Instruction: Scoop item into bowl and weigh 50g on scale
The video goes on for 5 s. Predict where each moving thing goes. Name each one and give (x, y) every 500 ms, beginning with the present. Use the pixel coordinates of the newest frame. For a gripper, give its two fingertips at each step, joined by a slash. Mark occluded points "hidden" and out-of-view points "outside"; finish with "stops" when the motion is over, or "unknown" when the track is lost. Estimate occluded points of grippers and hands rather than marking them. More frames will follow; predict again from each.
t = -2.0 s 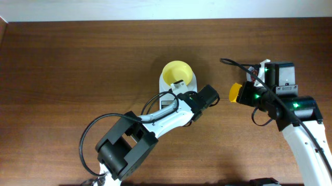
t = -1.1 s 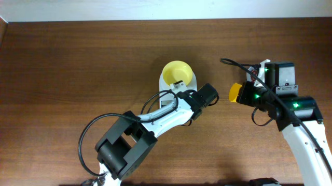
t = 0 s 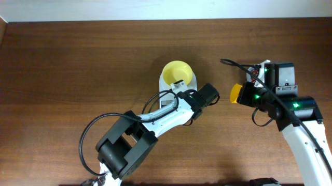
robot's left gripper: (186, 107)/(186, 107) (186, 106)/(186, 106) (183, 108)/(183, 108) (183, 98)/(183, 98) (179, 105)/(179, 105) (169, 97)/(169, 97) (159, 89)/(179, 105) (158, 92)/(177, 108) (169, 100)/(178, 107) (191, 111)/(191, 111) (189, 107)/(189, 107)

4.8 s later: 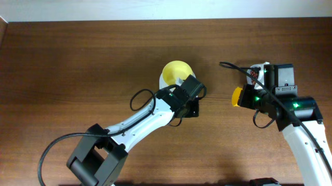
robot's left gripper: (192, 110)/(192, 110) (183, 107)/(183, 107) (184, 106)/(184, 106) (185, 106)/(185, 106) (185, 106)/(185, 106) (185, 106)/(188, 105) (173, 102)/(196, 113) (158, 88)/(180, 101) (158, 88)/(180, 101) (157, 89)/(180, 101) (149, 91)/(172, 106)

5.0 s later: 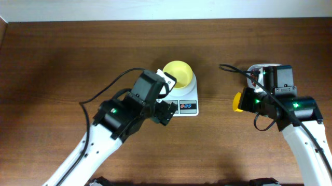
yellow measuring scoop: (243, 103) (243, 103) (243, 103) (243, 103) (251, 96) (262, 86) (273, 77) (269, 78) (263, 80) stops
robot's left gripper: (149, 91)/(172, 106) (142, 96)/(167, 112) (147, 101)/(170, 116) (150, 102)/(172, 119) stops
robot's right gripper: (243, 99)/(243, 99) (243, 99)/(243, 99) (243, 99)/(243, 99) (243, 99)/(244, 99) (259, 85)/(259, 85) (281, 73)/(281, 73) (278, 72)/(278, 72) (272, 76)/(272, 76) (263, 79)/(264, 79) (266, 78)/(266, 78) (268, 81)/(268, 81)

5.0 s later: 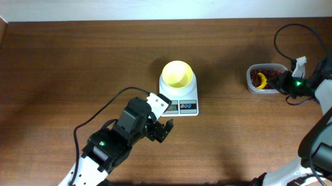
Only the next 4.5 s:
yellow measuring scoop: (263, 81) (268, 81) (272, 80) (271, 77) (266, 73) (232, 66) (205, 64) (195, 63) (188, 63) (182, 65)
robot's right gripper: (268, 81)/(268, 81) (280, 84)/(280, 84) (278, 81)/(278, 81) (282, 79)/(282, 79) (280, 76)/(280, 76) (239, 68)/(239, 69) (212, 63)/(212, 63) (198, 64)/(198, 64) (198, 61)/(198, 61) (190, 63)/(190, 63)

